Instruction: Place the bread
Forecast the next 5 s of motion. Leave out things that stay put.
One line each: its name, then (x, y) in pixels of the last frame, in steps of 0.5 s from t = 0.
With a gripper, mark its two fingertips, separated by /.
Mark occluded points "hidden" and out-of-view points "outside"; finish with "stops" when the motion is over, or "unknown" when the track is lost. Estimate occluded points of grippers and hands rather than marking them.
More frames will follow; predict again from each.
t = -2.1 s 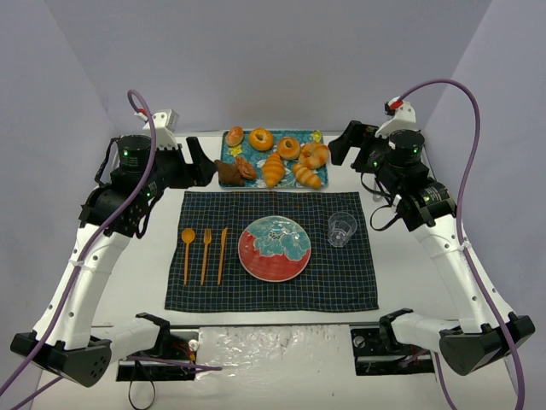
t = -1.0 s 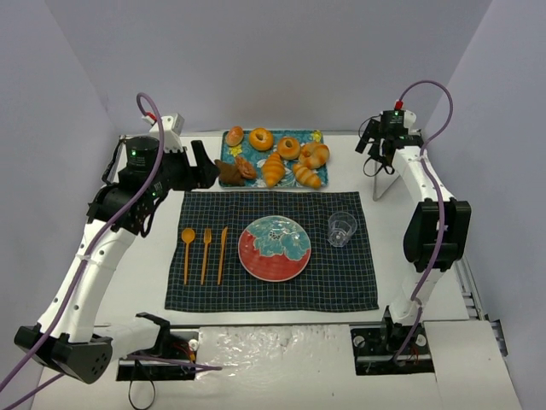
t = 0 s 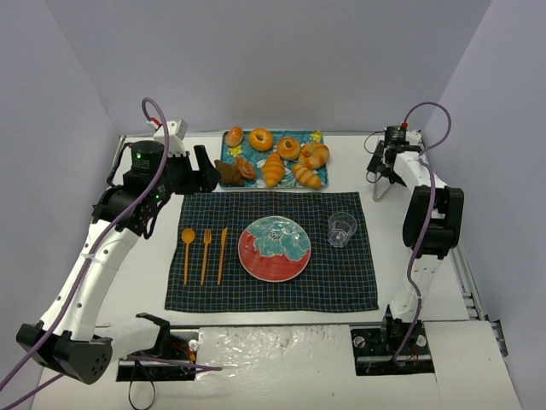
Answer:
metal tongs: (387, 175) (387, 175) (387, 175) (387, 175) (387, 175) (383, 176) (380, 170) (376, 159) (364, 151) (350, 143) (328, 148)
right gripper: (369, 170)/(398, 183) (365, 174)/(398, 188) (363, 179)/(397, 193) (366, 176)/(398, 190) (370, 176)/(396, 188) (369, 179)/(390, 189) (367, 177)/(388, 185) (364, 169)/(385, 176) (353, 163)/(373, 169) (340, 156)/(361, 161) (319, 161)/(340, 163)

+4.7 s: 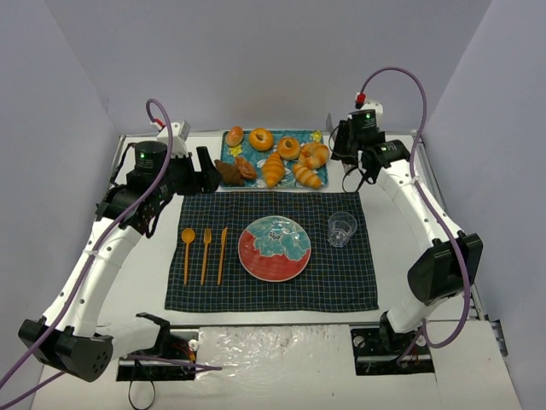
metal tongs: (342, 143) (320, 150) (302, 157) (291, 163) (287, 172) (286, 181) (284, 186) (282, 188) (282, 188) (282, 188) (286, 182)
right gripper: (334, 157)/(354, 161) (312, 164)/(333, 164) (295, 170)/(315, 168) (287, 175)/(306, 172) (284, 182)/(302, 178) (282, 190)/(300, 186) (279, 196)/(296, 191) (277, 198)/(294, 194) (277, 198)/(292, 194) (278, 198)/(292, 194) (282, 193)/(296, 189)

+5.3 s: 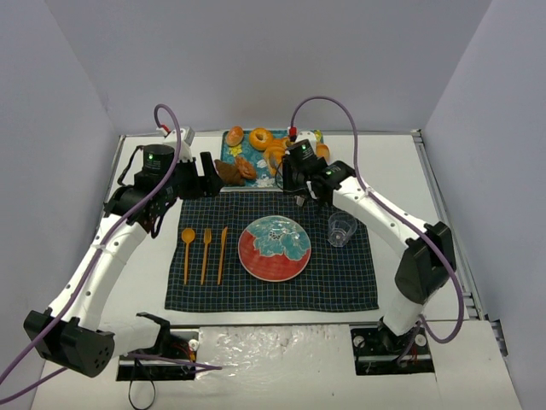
metal tongs: (288, 178) (295, 188) (301, 236) (299, 258) (299, 261) (299, 261) (296, 251) (309, 208) (349, 157) (369, 146) (388, 159)
large striped croissant: (276, 157) (270, 163) (274, 222) (271, 243) stops
right gripper: (286, 190)/(299, 185) (299, 201)/(310, 193) (306, 246)/(314, 236) (302, 267)/(309, 257) (301, 270)/(308, 260) (300, 271)/(308, 257) (299, 263)/(307, 248) (312, 220)/(324, 209) (347, 164)/(364, 165) (362, 152)/(380, 157) (376, 163)/(394, 169)

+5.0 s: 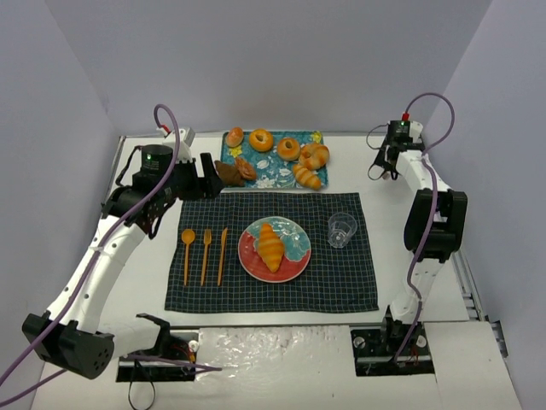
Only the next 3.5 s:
metal tongs: (388, 159) (386, 170) (385, 175) stops
right gripper: (376, 163)/(394, 169) (371, 174)/(393, 183) (367, 178)/(392, 188) (367, 172)/(392, 183) (369, 163)/(393, 174) (349, 152)/(367, 158) (322, 159)/(338, 170) (306, 163)/(320, 178)

